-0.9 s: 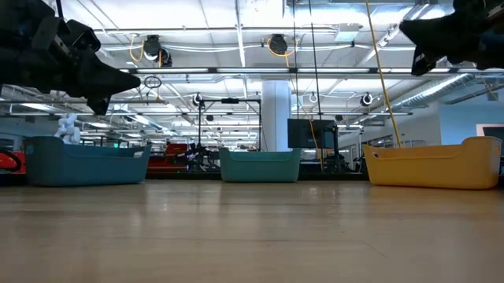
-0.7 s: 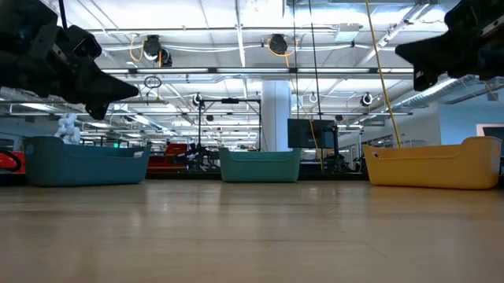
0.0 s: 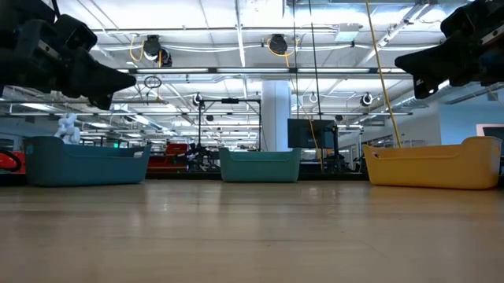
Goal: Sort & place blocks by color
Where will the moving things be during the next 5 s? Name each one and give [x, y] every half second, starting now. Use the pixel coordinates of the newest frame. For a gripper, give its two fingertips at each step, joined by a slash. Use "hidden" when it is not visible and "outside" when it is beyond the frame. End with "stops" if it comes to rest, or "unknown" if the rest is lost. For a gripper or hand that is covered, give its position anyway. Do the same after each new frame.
robot's left gripper: [135, 81]/[135, 81] [127, 82]/[127, 82] [119, 75]/[119, 75] stops

